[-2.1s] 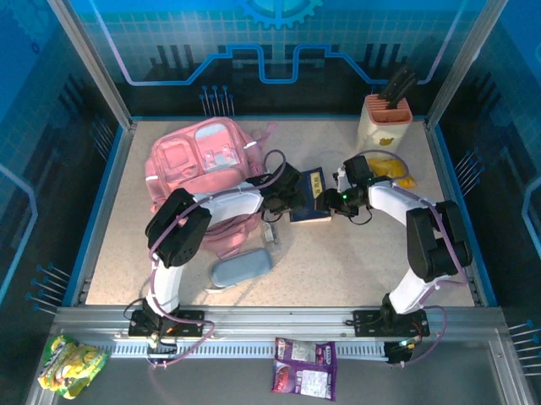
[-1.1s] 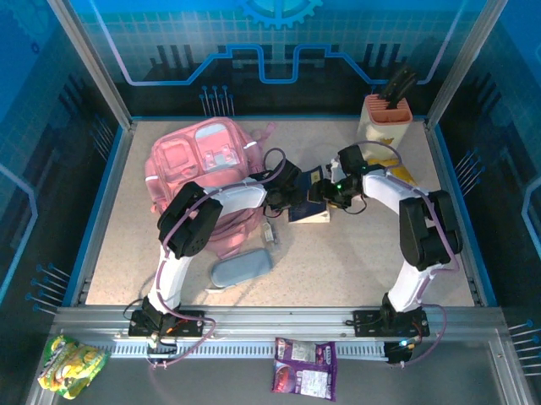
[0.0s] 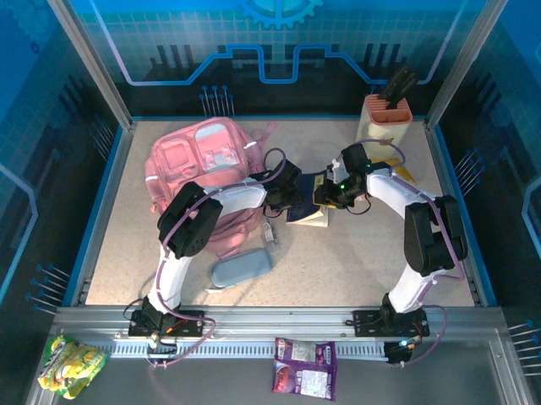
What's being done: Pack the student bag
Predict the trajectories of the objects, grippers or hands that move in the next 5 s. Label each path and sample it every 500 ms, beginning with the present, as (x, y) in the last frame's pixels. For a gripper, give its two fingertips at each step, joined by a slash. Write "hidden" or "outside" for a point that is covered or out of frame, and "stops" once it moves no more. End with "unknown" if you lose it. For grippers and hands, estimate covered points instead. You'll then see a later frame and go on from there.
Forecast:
dark blue notebook: (308, 198) (307, 192) (307, 186) (306, 180) (300, 178) (299, 169) (307, 164) (309, 161) (308, 163) (311, 176) (313, 186)
robot's left gripper: (287, 204)/(298, 200) (287, 204)/(298, 201) (284, 196)/(298, 190) (276, 195)/(290, 182) (282, 186)/(289, 177) (286, 175)/(287, 173) (297, 167)/(298, 165) (292, 169)/(293, 168) (291, 175)/(293, 173) (258, 195)/(274, 195) (241, 209)/(254, 214)
robot's right gripper: (315, 202)/(323, 205) (319, 203)/(321, 204) (318, 193)/(319, 193) (317, 182)/(317, 182) (315, 182)/(316, 182) (315, 184)/(323, 191) (316, 182)/(319, 196) (318, 177)/(319, 184) (319, 182)/(320, 183) (324, 191)/(325, 191) (329, 203)/(330, 204)

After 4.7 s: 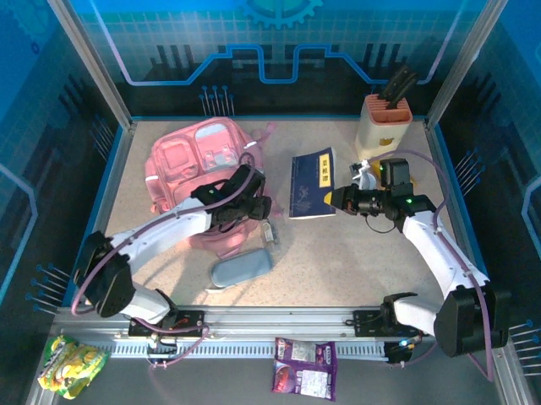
dark blue notebook: (313, 184) (314, 188) (297, 194) (255, 200) (230, 190) (225, 189) (223, 185) hidden hidden hidden hidden
robot's left gripper: (248, 202)/(264, 206) (242, 210)/(246, 211) (247, 179)/(248, 179) (239, 154)/(239, 154) (237, 149)/(238, 149) (237, 149)/(238, 149) (240, 149)/(241, 150) (247, 163)/(250, 164) (209, 188)/(228, 185) (162, 219)/(173, 205) (162, 203)/(166, 195)
robot's right gripper: (326, 199)/(327, 200) (329, 204)/(330, 204) (318, 212)/(319, 212) (269, 208)/(270, 209) (240, 193)/(248, 195) (248, 204)/(254, 203) (241, 201)/(247, 200) (261, 201)/(271, 198) (267, 217)/(278, 215) (260, 239)/(272, 237) (256, 242)/(268, 240)

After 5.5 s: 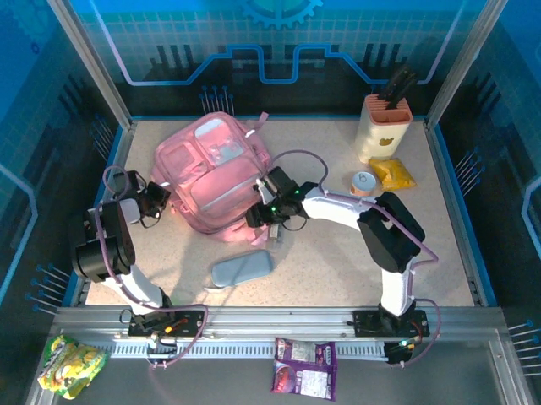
pink backpack: (213, 175) (221, 163) (230, 160) (240, 162) stops
robot's left gripper: (169, 196)/(169, 195) (191, 194)/(191, 193) (216, 200)/(216, 200) (232, 206)/(232, 206) (235, 205)/(235, 205) (235, 206)/(235, 206) (230, 206)/(230, 206) (208, 203)/(208, 203) (199, 185)/(200, 185) (186, 196)/(193, 182) (220, 224)/(225, 209)
robot's right gripper: (250, 222)/(263, 219) (266, 168)/(281, 165) (261, 196)/(278, 189) (241, 221)/(254, 216) (245, 216)/(255, 211) (253, 213)/(254, 212) (265, 214)/(266, 214) (289, 209)/(290, 209) (278, 206)/(279, 205) (252, 228)/(254, 227) (251, 229)/(252, 229)

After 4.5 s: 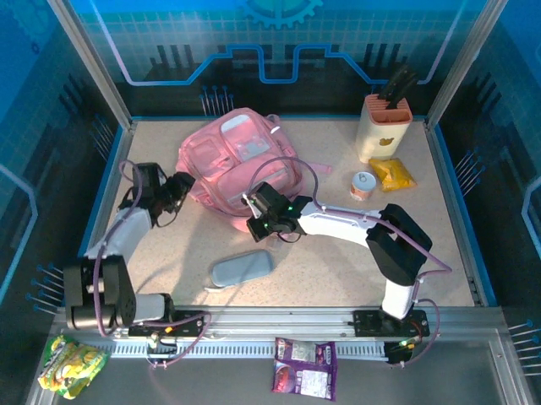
pink backpack: (240, 165) (240, 165) (240, 165) (238, 164) (231, 165) (221, 165) stops
robot's left gripper: (185, 195)/(193, 182) (219, 224)/(225, 209) (240, 226)/(243, 215) (237, 218)/(237, 217) (209, 203)/(209, 202) (188, 192)/(189, 191) (174, 193)/(179, 184) (192, 211)/(198, 194) (228, 228)/(233, 211) (230, 224)/(232, 211) (220, 214)/(220, 214)
robot's right gripper: (253, 228)/(254, 227) (251, 229)/(252, 229) (250, 233)/(251, 232) (252, 231)/(253, 230) (271, 211)/(272, 210) (270, 204)/(271, 204) (247, 218)/(248, 218) (243, 220)/(244, 219) (242, 220)/(243, 219) (242, 222)/(242, 222) (252, 216)/(253, 216)

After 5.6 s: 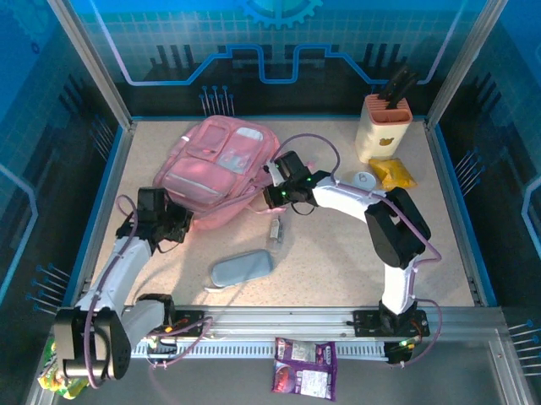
pink backpack: (217, 170) (238, 170) stops
robot's left gripper: (190, 218)/(190, 217) (193, 209)/(193, 209) (190, 211)/(199, 197) (224, 211)/(242, 199) (234, 209)/(254, 199) (250, 206)/(271, 198) (255, 196)/(270, 188) (252, 192)/(258, 188) (252, 188)/(260, 186) (255, 184)/(257, 184) (245, 193)/(246, 193)
robot's right gripper: (268, 197)/(269, 197) (278, 208)/(279, 207) (271, 202)/(286, 200) (266, 186)/(281, 190) (270, 182)/(274, 184) (269, 172)/(269, 173) (267, 170)/(267, 171) (266, 169)/(267, 169) stops

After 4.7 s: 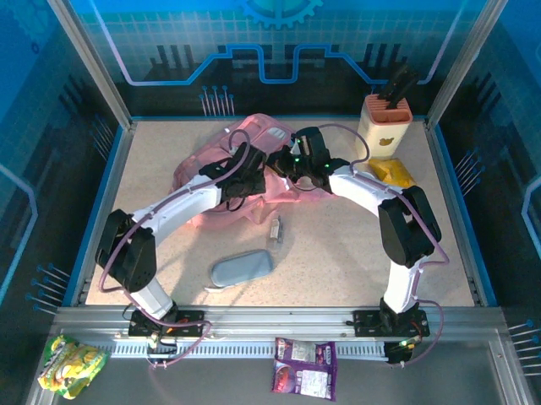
pink backpack: (238, 170) (238, 170) (241, 166) (237, 167) (231, 169) (227, 171) (227, 171) (226, 171) (223, 171) stops
robot's left gripper: (253, 184)/(254, 183) (244, 193)/(253, 191) (247, 187)/(250, 187) (242, 186)/(243, 186) (228, 201)/(228, 201) (245, 202)/(245, 201) (247, 202)/(247, 202) (225, 207)/(225, 206) (228, 209)/(228, 208) (244, 208)/(244, 208) (247, 207)/(247, 207)
robot's right gripper: (266, 163)/(267, 164) (266, 165)/(266, 165) (269, 162)/(269, 163) (268, 161)/(269, 162) (264, 156)/(265, 157) (264, 165)/(275, 173) (250, 181)/(256, 187) (256, 178)/(257, 178) (253, 157)/(260, 161) (261, 178)/(272, 185) (252, 189)/(258, 193)

